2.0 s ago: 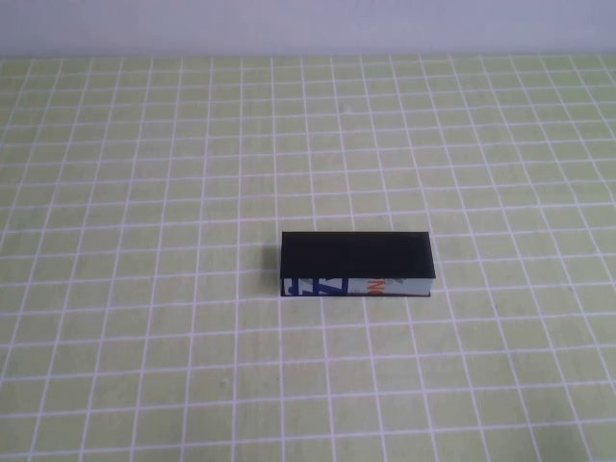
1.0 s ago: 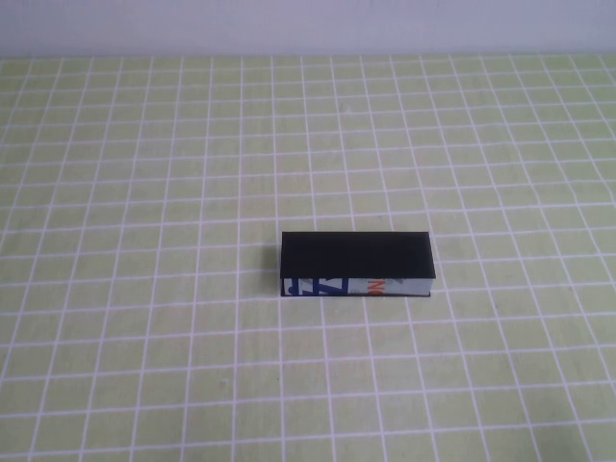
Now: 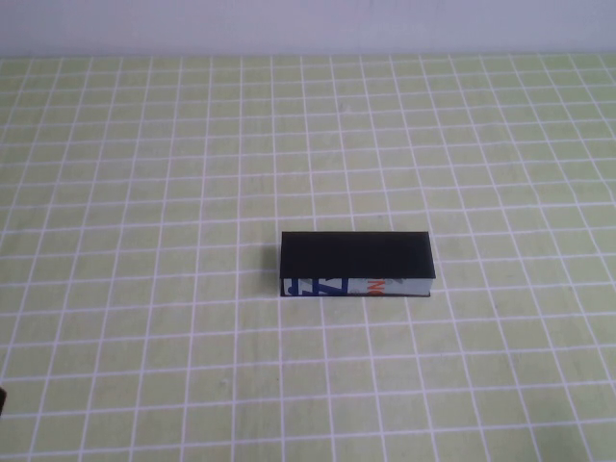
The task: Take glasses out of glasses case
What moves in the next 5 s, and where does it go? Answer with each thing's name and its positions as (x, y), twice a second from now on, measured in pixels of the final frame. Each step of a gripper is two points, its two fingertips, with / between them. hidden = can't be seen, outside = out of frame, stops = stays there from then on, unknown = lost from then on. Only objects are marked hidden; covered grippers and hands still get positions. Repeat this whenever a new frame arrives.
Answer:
robot's left gripper: outside (78, 324)/(78, 324) (245, 214)/(245, 214) (307, 206)/(307, 206) (307, 227)/(307, 227) (303, 233)/(303, 233) (294, 232)/(294, 232) stops
robot's right gripper: outside outside outside outside outside outside (453, 261)/(453, 261) (365, 299)/(371, 277) (349, 293)/(354, 264) (357, 270)/(360, 255) (358, 247)/(359, 244)

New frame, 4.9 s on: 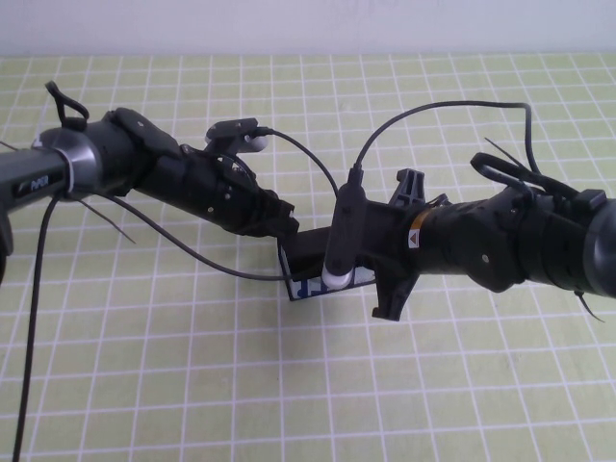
black glasses case with printed side: (355, 253) (353, 248) (353, 248) (354, 249) (357, 252) (358, 253) (357, 253) (356, 254) (356, 254) (350, 225) (349, 230)
robot's left gripper: (295, 232)/(295, 232) (251, 181)/(251, 181) (285, 269)/(285, 269) (318, 253)/(318, 253) (314, 245)/(314, 245) (314, 261)/(314, 261) (311, 251)/(311, 251) stops
robot's right gripper: (359, 250)/(360, 247) (355, 237)/(355, 235) (355, 238)/(356, 236) (355, 239)/(355, 236) (355, 239)/(355, 237) (355, 239)/(355, 237) (354, 239)/(355, 237) (353, 239)/(354, 237) (327, 276)/(329, 273) (351, 197)/(351, 197) (346, 196)/(346, 196)

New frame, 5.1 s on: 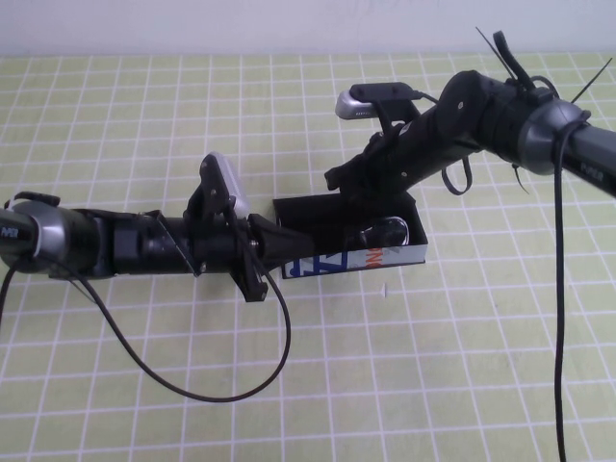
black glasses case with printed side: (349, 233) (349, 217) (349, 216) (349, 216) (350, 216) (352, 216) stops
black-framed glasses: (353, 239) (354, 242) (354, 242) (354, 242) (355, 236) (358, 221) (361, 206) (399, 209) (499, 287) (494, 344) (492, 346)
robot's left gripper: (310, 247)/(310, 247) (308, 242)/(308, 242) (278, 209)/(278, 209) (275, 210)/(275, 210) (274, 210)/(274, 210) (274, 211)/(274, 211) (275, 213)/(275, 213) (272, 198)/(272, 198) (271, 191)/(271, 191) (271, 192)/(272, 192) (250, 155)/(250, 155)
robot's right gripper: (346, 199)/(346, 199) (356, 174)/(356, 174) (360, 213)/(362, 204) (356, 234)/(355, 211) (355, 240)/(354, 217) (355, 247)/(353, 224) (353, 236)/(353, 231) (393, 190)/(396, 186) (491, 298)/(497, 298) (484, 325)/(507, 325) (528, 290)/(540, 290)

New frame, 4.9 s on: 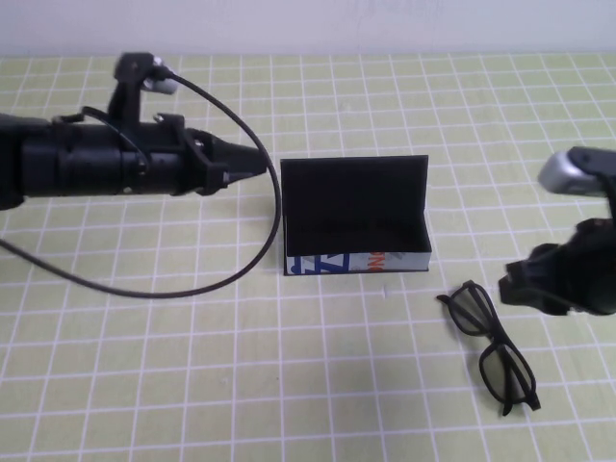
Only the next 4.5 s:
robot's left gripper: (263, 160)/(263, 160) (132, 187)/(133, 187) outside outside outside outside outside outside outside outside
robot's right gripper: (503, 292)/(521, 293) outside outside outside outside outside outside stops

